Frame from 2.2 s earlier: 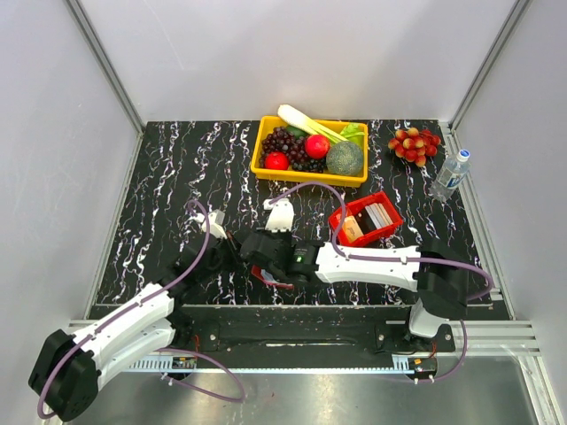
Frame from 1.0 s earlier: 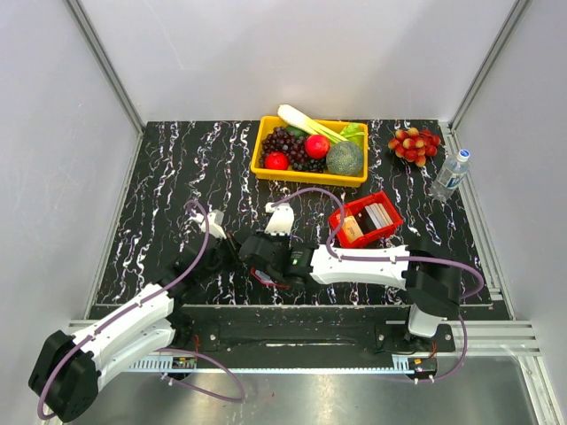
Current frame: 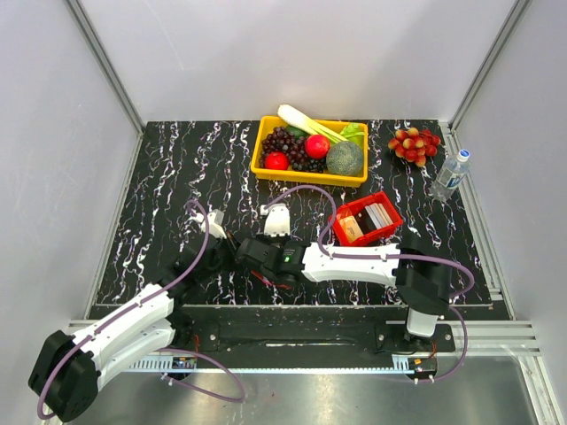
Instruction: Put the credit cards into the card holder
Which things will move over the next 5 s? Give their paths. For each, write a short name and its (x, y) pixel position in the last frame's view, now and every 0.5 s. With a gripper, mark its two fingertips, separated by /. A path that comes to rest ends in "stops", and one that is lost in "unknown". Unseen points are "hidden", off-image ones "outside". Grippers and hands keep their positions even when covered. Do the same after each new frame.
right gripper: (255, 271)/(257, 266) (259, 269)/(261, 264) (260, 267)/(261, 262) (260, 267)/(261, 262) (260, 267)/(261, 262) (260, 267)/(261, 262) (260, 267)/(261, 261) (267, 262)/(267, 256) (283, 261)/(282, 256) stops

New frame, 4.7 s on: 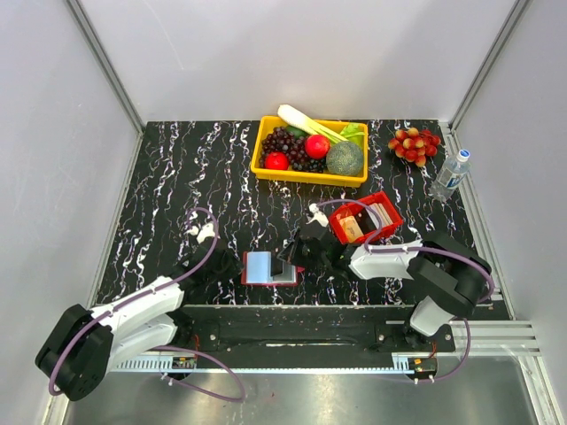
red card holder: (269, 268) (269, 268) (269, 268) (269, 268) (269, 268) (270, 268) (269, 268) (269, 268) (274, 269) (287, 274) (288, 276)
black credit card: (277, 264) (275, 266) (273, 267) (269, 267) (262, 267) (261, 267) (259, 266) (258, 265) (263, 264) (277, 265) (278, 269)
left gripper: (243, 270)/(244, 266) (243, 270)/(244, 266) (243, 270)/(244, 266) (243, 270)/(244, 266) (243, 270)/(244, 266) (243, 270)/(244, 266) (242, 269)/(243, 265) (242, 267)/(243, 262) (249, 265)/(251, 260) (268, 264)/(272, 258) (283, 265)/(289, 261)
right gripper: (281, 260)/(279, 256) (278, 262)/(276, 258) (277, 264)/(275, 260) (273, 264)/(271, 261) (267, 266)/(265, 262) (270, 267)/(267, 262) (268, 265)/(265, 261) (271, 262)/(269, 256) (282, 263)/(279, 255) (306, 270)/(303, 261) (318, 276)/(317, 267)

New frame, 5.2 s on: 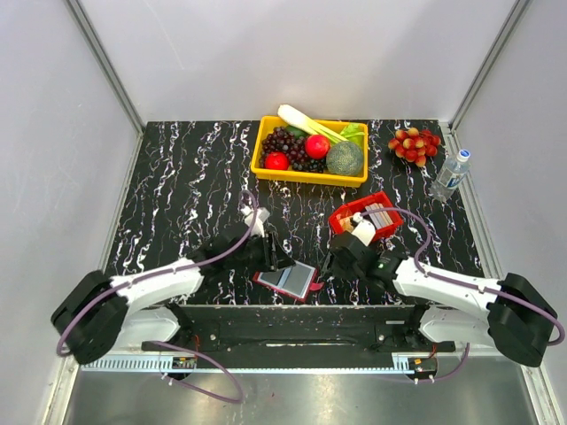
red card holder: (285, 276) (285, 275) (287, 276) (287, 275) (291, 276) (297, 278) stops
left gripper: (289, 267)/(295, 263) (262, 267)/(268, 260) (274, 267)/(280, 263) (270, 267)/(276, 263) (280, 271)/(285, 266) (291, 276)/(296, 272) (298, 281)/(303, 277) stops
right gripper: (321, 278)/(321, 270) (319, 282)/(317, 275) (310, 282)/(303, 277) (306, 281)/(298, 275) (309, 278)/(301, 272) (314, 275)/(307, 267) (319, 274)/(313, 266) (318, 278)/(315, 270) (318, 282)/(316, 276) stops

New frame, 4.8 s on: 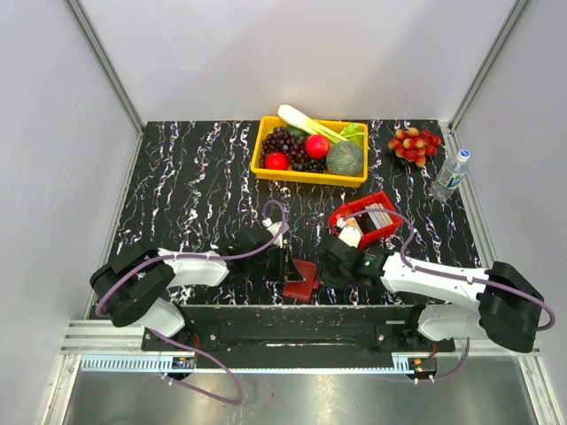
right gripper: (320, 282)/(317, 277) (315, 281)/(312, 276) (311, 280)/(308, 275) (309, 279)/(305, 275) (307, 279)/(303, 274) (307, 278)/(303, 274) (307, 278)/(304, 274) (306, 278)/(303, 274) (305, 279)/(302, 274) (302, 278)/(298, 274) (299, 277)/(296, 274)

